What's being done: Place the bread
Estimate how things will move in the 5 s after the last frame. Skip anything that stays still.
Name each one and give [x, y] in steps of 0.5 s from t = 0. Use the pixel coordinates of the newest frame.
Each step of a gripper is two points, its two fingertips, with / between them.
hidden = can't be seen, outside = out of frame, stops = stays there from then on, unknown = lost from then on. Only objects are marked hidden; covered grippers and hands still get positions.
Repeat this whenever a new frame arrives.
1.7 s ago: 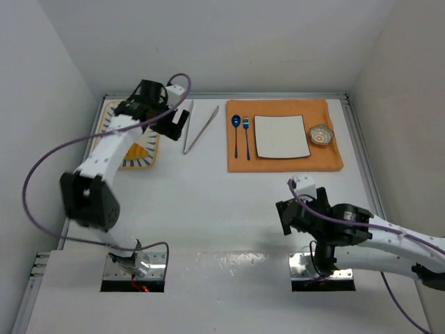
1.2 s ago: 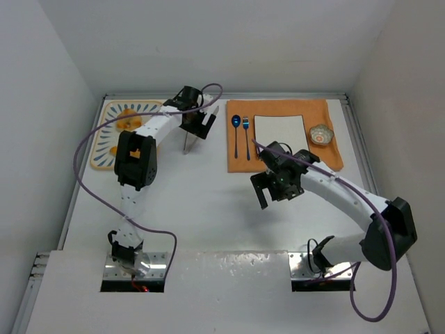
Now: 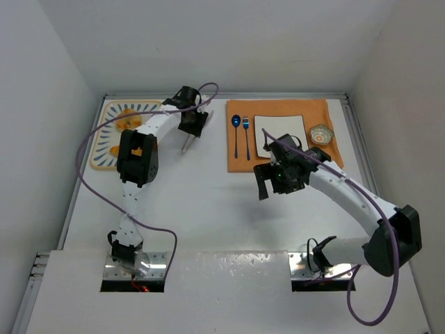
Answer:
metal tongs: [195, 129] [147, 124] [116, 125] [105, 130] [103, 130] [107, 138] [109, 138] [118, 103] [165, 111] [215, 124] [239, 131]
round bread roll: [129, 121] [129, 121] [129, 121] [129, 121] [129, 121] [129, 118] [129, 117] [142, 78] [190, 91] [243, 111] [269, 121]
robot's left gripper: [190, 131]/[199, 135] [155, 108]/[165, 111] [104, 129]/[116, 130] [96, 136]/[105, 134] [101, 134]/[110, 132] [106, 143]/[113, 141] [111, 140]/[112, 140] [118, 105]/[119, 105] [207, 109]/[208, 110] [242, 134]/[243, 134] [237, 134]/[242, 136]
robot's right gripper: [261, 197]/[285, 192] [267, 206]/[291, 200] [258, 211]/[281, 202] [259, 209]/[282, 199] [259, 208]/[282, 198] [259, 207]/[283, 198] [259, 206]/[283, 197] [264, 205]/[288, 197] [292, 222]/[318, 220] [295, 227]/[322, 225] [294, 227]/[321, 224]

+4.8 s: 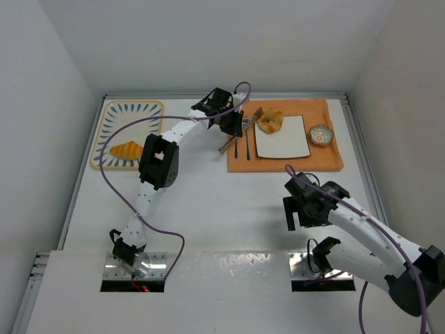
metal tongs: [241, 131] [237, 124] [209, 113] [138, 126] [106, 154] [109, 158] [112, 163] [115, 148] [167, 129] [237, 134] [264, 146]
croissant: [129, 151] [129, 151] [129, 151] [129, 151] [129, 151] [129, 151] [129, 151] [133, 133] [191, 114] [265, 124] [285, 140]
robot's left gripper: [240, 134]/[241, 135] [235, 128]/[243, 131] [205, 100]/[212, 103] [122, 136]/[133, 139] [101, 158]/[112, 159] [108, 159]/[118, 159] [114, 165]/[115, 165] [111, 152]/[112, 152] [163, 122]/[165, 123] [258, 145]/[259, 146] [259, 146]/[265, 150]
robot's right gripper: [295, 227]/[321, 224] [293, 227]/[319, 224] [289, 226]/[316, 223] [283, 223]/[308, 220] [280, 226]/[305, 222] [280, 228]/[305, 223] [280, 228]/[305, 223] [281, 226]/[306, 222] [296, 226]/[323, 229] [302, 227]/[328, 230] [304, 227]/[331, 230]

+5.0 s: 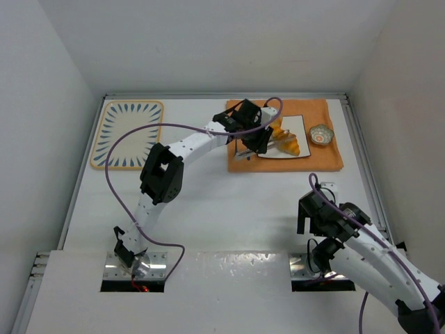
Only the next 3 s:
metal tongs: [265, 146] [267, 128] [194, 134] [178, 154] [184, 168] stops
robot's left gripper: [259, 146]/[265, 150] [257, 125]/[266, 132] [158, 121]/[169, 122] [170, 154]/[181, 155] [170, 169]/[191, 172] [159, 130]/[182, 138] [111, 206]/[134, 216]
robot's right gripper: [304, 227]/[331, 230] [301, 228]/[328, 230] [293, 227]/[320, 228] [290, 228]/[316, 230] stops

